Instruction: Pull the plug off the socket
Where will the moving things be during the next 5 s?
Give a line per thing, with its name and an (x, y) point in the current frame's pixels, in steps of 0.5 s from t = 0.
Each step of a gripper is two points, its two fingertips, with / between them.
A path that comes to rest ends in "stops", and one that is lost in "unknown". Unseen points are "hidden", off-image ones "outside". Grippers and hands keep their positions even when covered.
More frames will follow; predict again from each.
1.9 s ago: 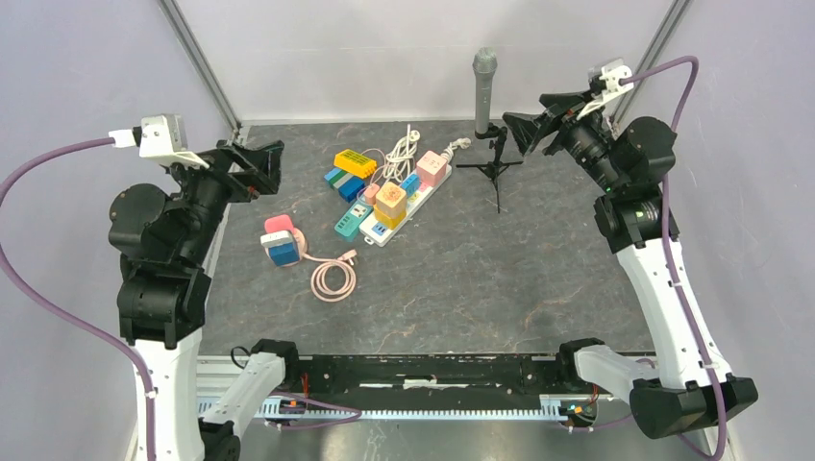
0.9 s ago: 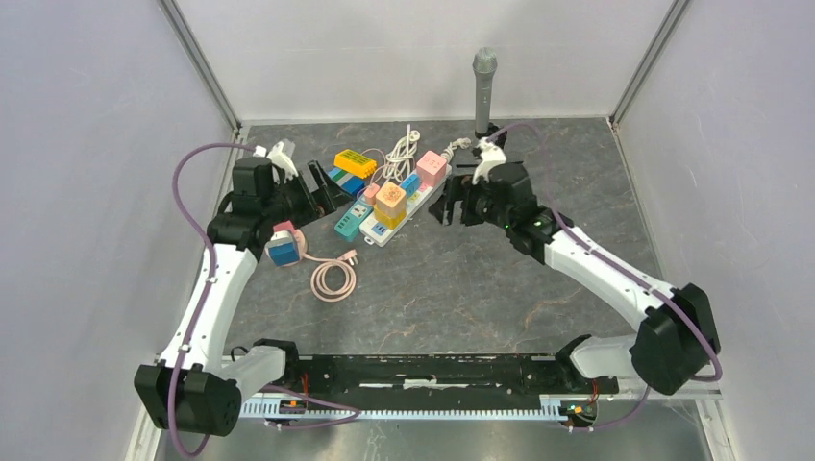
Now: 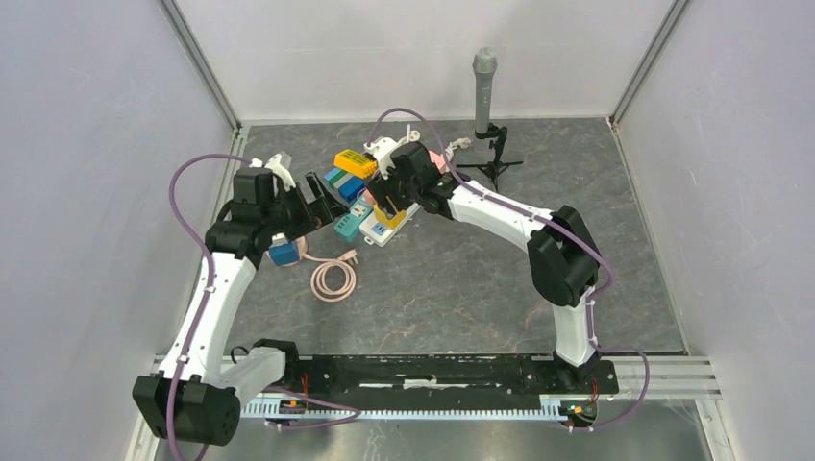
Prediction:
white power strip: (406, 205) (409, 211) (414, 225) (416, 230) (415, 230) (415, 230) (415, 230) (418, 231) (423, 231) stops
tan cube plug: (391, 199) (395, 206) (400, 222) (402, 229) (401, 229) (401, 229) (402, 229) (405, 230) (411, 229) (415, 229) (415, 222)
yellow cube plug: (390, 214) (392, 222) (398, 237) (400, 243) (400, 243) (400, 243) (401, 243) (404, 245) (409, 245) (412, 245) (415, 241)
pink cube plug: (432, 168) (434, 169) hidden hidden hidden hidden hidden hidden hidden (450, 187) (452, 187)
robot's left gripper: (319, 223)/(347, 209) (335, 232)/(359, 217) (366, 243)/(388, 230) (369, 237)/(385, 228) (380, 238)/(389, 232) (383, 238)/(389, 234) (384, 238)/(389, 236) (388, 239)/(392, 237) (390, 240)/(394, 238) (392, 240)/(396, 238) (382, 263)/(391, 258)
robot's right gripper: (381, 205)/(400, 188) (392, 221)/(406, 205) (400, 243)/(417, 221) (400, 241)/(413, 222) (398, 238)/(410, 220) (398, 237)/(410, 220) (398, 234)/(411, 218) (402, 235)/(416, 219) (407, 233)/(422, 219) (412, 236)/(424, 219) (409, 226)/(422, 209)

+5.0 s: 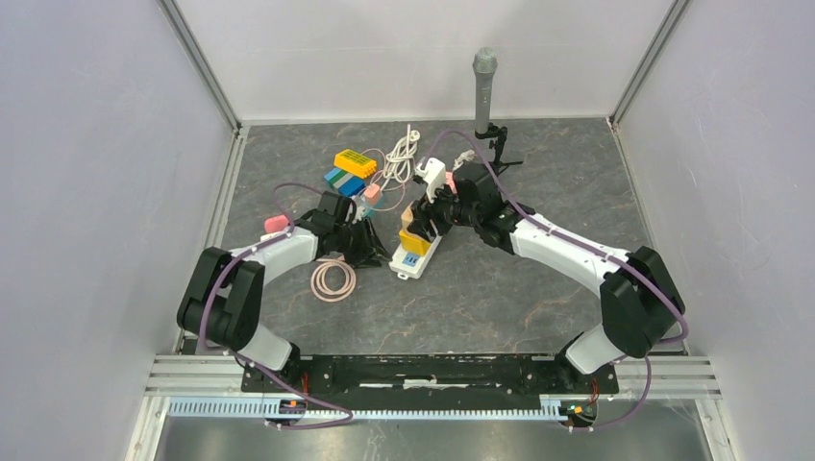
tan cube plug: (415, 222) (416, 224) (418, 224) (420, 226) (422, 229) (424, 232) (438, 234) (480, 223) (501, 234) (498, 265) (503, 269)
yellow cube plug: (415, 241) (415, 243) (416, 245) (417, 248) (419, 251) (420, 255) (431, 257) (444, 276) (455, 295) (461, 301) (460, 302)
robot's left gripper: (381, 263)/(391, 258) (378, 250)/(392, 244) (378, 250)/(393, 243) (364, 240)/(390, 236) (391, 248)/(418, 264) (403, 248)/(421, 260) (414, 249)/(431, 263) (424, 284)/(439, 300) (448, 282)/(463, 297) (450, 285)/(468, 303) (438, 248)/(467, 268)
robot's right gripper: (409, 227)/(422, 210) (410, 232)/(422, 215) (413, 235)/(425, 217) (419, 225)/(434, 214) (417, 230)/(431, 226) (417, 232)/(431, 230) (432, 229)/(446, 228) (494, 207)/(511, 210) (493, 233)/(511, 235) (488, 261)/(505, 264) (491, 239)/(518, 241)

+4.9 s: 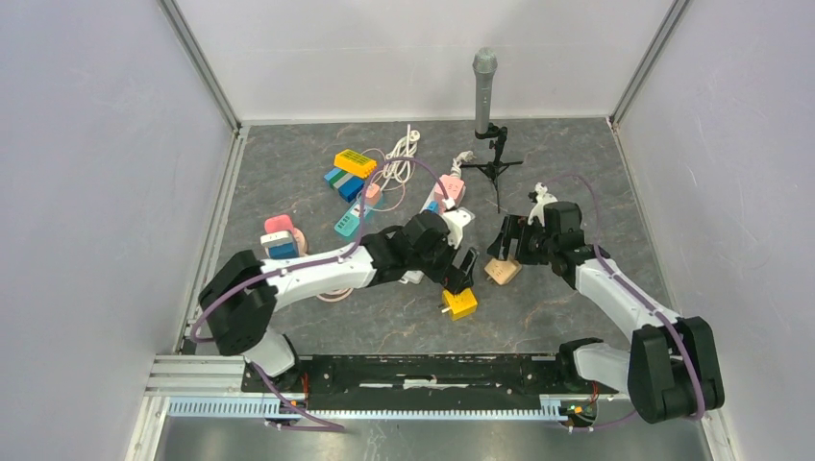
white power strip: (427, 230) (427, 230) (427, 230) (427, 230) (428, 232) (421, 247) (418, 253) stops
flat blue plug: (430, 214) (430, 214) (430, 214) hidden hidden (424, 238) (424, 238) (424, 238) (423, 238) (423, 236) (420, 225)
pink cube plug: (448, 191) (448, 191) hidden hidden hidden (428, 209) stops
robot's left gripper: (447, 262)/(472, 282) (392, 225)/(427, 238) (358, 236)/(392, 234) (354, 242)/(388, 239) (358, 247)/(392, 244) (369, 255)/(401, 254) (379, 259)/(407, 259) (386, 268)/(405, 268) (396, 269)/(407, 269) stops
robot's right gripper: (489, 250)/(516, 252) (478, 227)/(502, 224) (432, 212)/(460, 213) (425, 208)/(449, 211) (436, 220)/(443, 221) (433, 230)/(438, 232) (416, 239)/(436, 243) (419, 239)/(427, 241) (420, 242)/(425, 242) (421, 241)/(426, 242) (412, 228)/(416, 230)

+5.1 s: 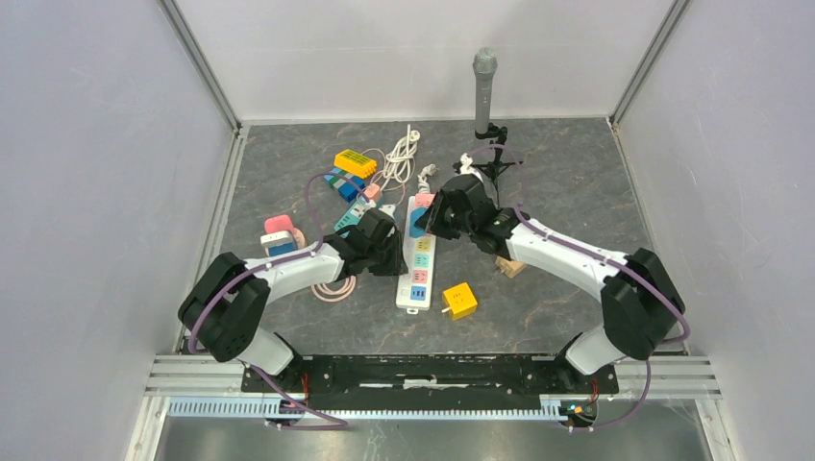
white power strip: (418, 253) (418, 253) (418, 253) (418, 253) (418, 253) (418, 253) (418, 253) (418, 253) (410, 255) (398, 270) (395, 274)
flat blue plug: (419, 222) (461, 216) (478, 221) (480, 229) (480, 229) (480, 229) (480, 229) (480, 229) (480, 229) hidden hidden
pink cube plug: (425, 209) (425, 209) (425, 209) (425, 209) (425, 209) (425, 209) (425, 209) (425, 209) (423, 211) (415, 227) (412, 232)
robot's left gripper: (400, 269)/(407, 269) (391, 239)/(415, 242) (362, 229)/(396, 232) (359, 233)/(394, 237) (365, 227)/(399, 232) (368, 229)/(401, 235) (360, 233)/(394, 239) (358, 233)/(392, 239) (359, 238)/(392, 244) (371, 258)/(402, 265) (368, 272)/(398, 279)
robot's right gripper: (419, 222)/(424, 224) (473, 205)/(477, 206) (474, 227)/(478, 227) (478, 222)/(496, 222) (470, 208)/(496, 206) (432, 210)/(456, 194) (423, 213)/(435, 186) (425, 223)/(433, 197) (422, 222)/(431, 203) (413, 245)/(427, 222) (412, 249)/(424, 226)

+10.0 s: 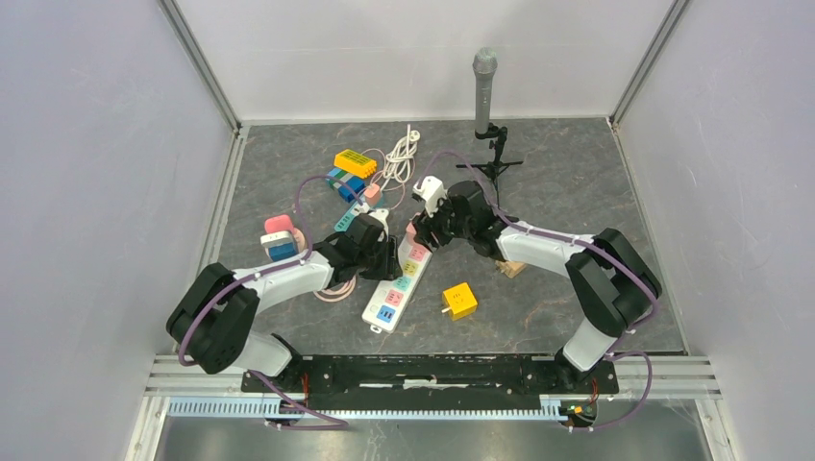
pink cube plug: (420, 230) (423, 228) (424, 212) (464, 193) (515, 192) (538, 222) (554, 239) (566, 241) hidden hidden (569, 241)
robot's left gripper: (387, 273)/(401, 274) (387, 273)/(401, 275) (391, 273)/(403, 274) (385, 252)/(405, 254) (329, 201)/(365, 198) (301, 214)/(340, 208) (304, 221)/(343, 215) (308, 225)/(347, 220) (322, 231)/(357, 227) (338, 225)/(357, 221) (335, 230)/(353, 224)
robot's right gripper: (414, 238)/(427, 221) (417, 236)/(430, 221) (410, 216)/(423, 200) (446, 196)/(466, 181) (530, 187)/(556, 189) (549, 219)/(566, 230) (546, 225)/(569, 242) (562, 214)/(589, 231) (484, 204)/(511, 200) (407, 197)/(425, 185) (372, 191)/(389, 179)

